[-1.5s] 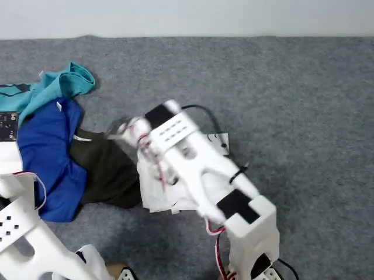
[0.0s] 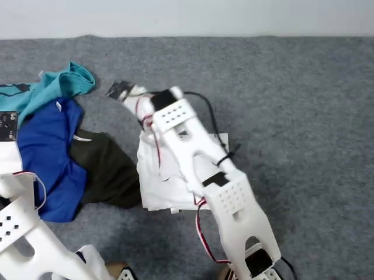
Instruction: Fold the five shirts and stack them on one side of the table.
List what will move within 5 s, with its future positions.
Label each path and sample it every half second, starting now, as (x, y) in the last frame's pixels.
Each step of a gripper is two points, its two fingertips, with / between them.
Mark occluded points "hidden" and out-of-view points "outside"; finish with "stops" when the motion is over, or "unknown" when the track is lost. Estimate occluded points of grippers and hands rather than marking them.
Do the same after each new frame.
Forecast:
white printed shirt: (183, 172) (183, 172) (183, 172) (183, 172) (183, 172) (183, 172) (183, 172) (183, 172) (183, 171) (198, 164) (221, 153)
left gripper: (21, 181)/(15, 181) (21, 181)/(15, 181) (21, 181)/(15, 181) (21, 181)/(15, 181) (21, 181)/(15, 181) (22, 182)/(15, 181) (25, 185)/(18, 185) (27, 188)/(20, 187) stops
right gripper: (148, 143)/(151, 139) (145, 156)/(149, 152) (143, 169)/(146, 165) (142, 174)/(145, 170) (154, 147)/(159, 143) (186, 133)/(194, 129) (189, 153)/(206, 146) (193, 169)/(214, 160) (200, 168)/(211, 164) (223, 154)/(229, 152) (251, 132)/(257, 130)

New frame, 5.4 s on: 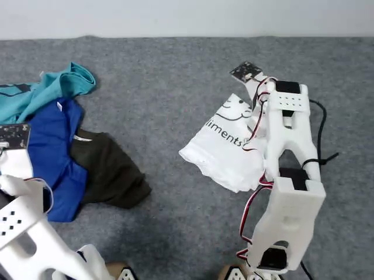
white printed shirt: (235, 142) (235, 142) (235, 143) (234, 143) (234, 143) (234, 143) (234, 143) (234, 143) (234, 141) (257, 147) (297, 154)
right gripper: (261, 121)/(267, 117) (251, 130)/(261, 127) (238, 138)/(247, 136) (235, 137)/(244, 134) (248, 120)/(258, 118) (251, 110)/(268, 112) (241, 110)/(267, 124) (239, 124)/(256, 139) (248, 131)/(254, 135) (273, 131)/(279, 134) (313, 134)/(319, 136)

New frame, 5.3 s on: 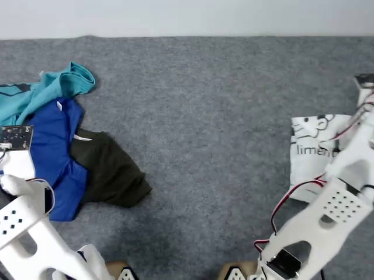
white printed shirt: (336, 159) (342, 160) (342, 160) (342, 162) (341, 165) stops
left gripper: (32, 192)/(26, 192) (32, 192)/(26, 192) (33, 194)/(27, 193) (33, 194)/(27, 194) (33, 194)/(27, 194) (33, 194)/(27, 194) (33, 194)/(27, 194) (33, 194)/(27, 194) (33, 194)/(27, 194) (31, 190)/(24, 189) (38, 184)/(26, 180)
right gripper: (352, 140)/(358, 142) (356, 144)/(362, 147) (348, 149)/(355, 150) (346, 153)/(353, 154) (346, 157)/(352, 159) (368, 170)/(373, 172) (361, 164)/(366, 166) (340, 146)/(347, 148) (316, 141)/(323, 143) (311, 131)/(317, 133) (311, 133)/(317, 135)

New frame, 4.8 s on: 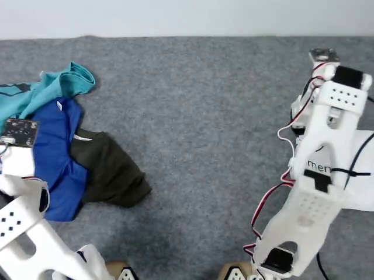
royal blue shirt: (40, 164) (40, 164) (40, 164) (39, 163) (57, 129) (125, 107) (184, 145) (177, 153) (169, 162) (166, 165) (166, 166)
left gripper: (27, 184)/(20, 183) (56, 185)/(33, 176) (26, 186)/(10, 188) (8, 175)/(0, 179) (21, 114)/(17, 115) (96, 80)/(89, 78) (161, 120)/(155, 115) (155, 139)/(148, 133) (148, 158)/(142, 151) (156, 180)/(145, 166) (167, 193)/(156, 179)
right gripper: (307, 118)/(314, 120) (316, 155)/(322, 157) (317, 182)/(324, 184) (318, 192)/(324, 195) (318, 192)/(324, 195) (318, 192)/(324, 195) (318, 193)/(324, 195) (318, 193)/(324, 195) (317, 193)/(324, 195) (316, 194)/(322, 197) (315, 195)/(321, 198)

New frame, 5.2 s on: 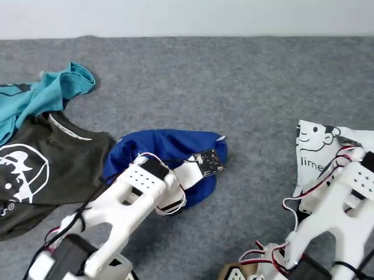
royal blue shirt: (166, 166) (165, 162) (160, 160) (144, 165) (128, 169) (125, 170) (125, 170) (125, 170) (125, 166) (139, 136) (156, 129)
left gripper: (169, 196)/(161, 184) (168, 185)/(164, 181) (131, 150)/(125, 145) (94, 171)/(88, 168) (57, 192)/(50, 191) (50, 198)/(44, 197) (51, 200)/(45, 199) (50, 198)/(44, 197) (48, 188)/(41, 187) (29, 117)/(20, 117) (23, 75)/(10, 68)
right gripper: (315, 195)/(321, 198) (315, 195)/(321, 198) (294, 179)/(307, 181) (246, 170)/(262, 163) (198, 160)/(217, 145) (177, 166)/(193, 148) (166, 171)/(178, 155) (171, 154)/(176, 146) (180, 125)/(184, 121) (238, 81)/(244, 76) (285, 69)/(294, 63)

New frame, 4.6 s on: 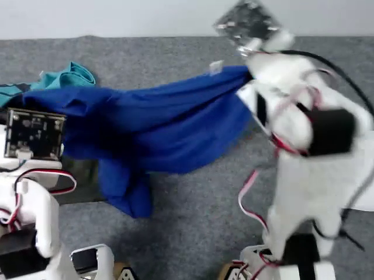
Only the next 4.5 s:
royal blue shirt: (143, 129) (159, 129) (170, 141) (181, 154) (192, 170) (196, 147) (194, 131) (193, 150) (193, 163) (193, 167)
left gripper: (25, 101)/(15, 102) (22, 69)/(8, 60) (11, 101)/(4, 101) (11, 121)/(9, 125) (65, 89)/(58, 82) (96, 47)/(88, 42) (104, 21)/(97, 16) (121, 77)/(116, 72) (124, 127)/(120, 121) (119, 170)/(117, 164)
right gripper: (251, 73)/(257, 68) (294, 68)/(303, 62) (331, 93)/(341, 90) (349, 113)/(360, 111) (299, 108)/(307, 103) (293, 68)/(300, 63) (291, 53)/(298, 48) (283, 89)/(289, 84) (278, 127)/(284, 123) (279, 146)/(284, 141)

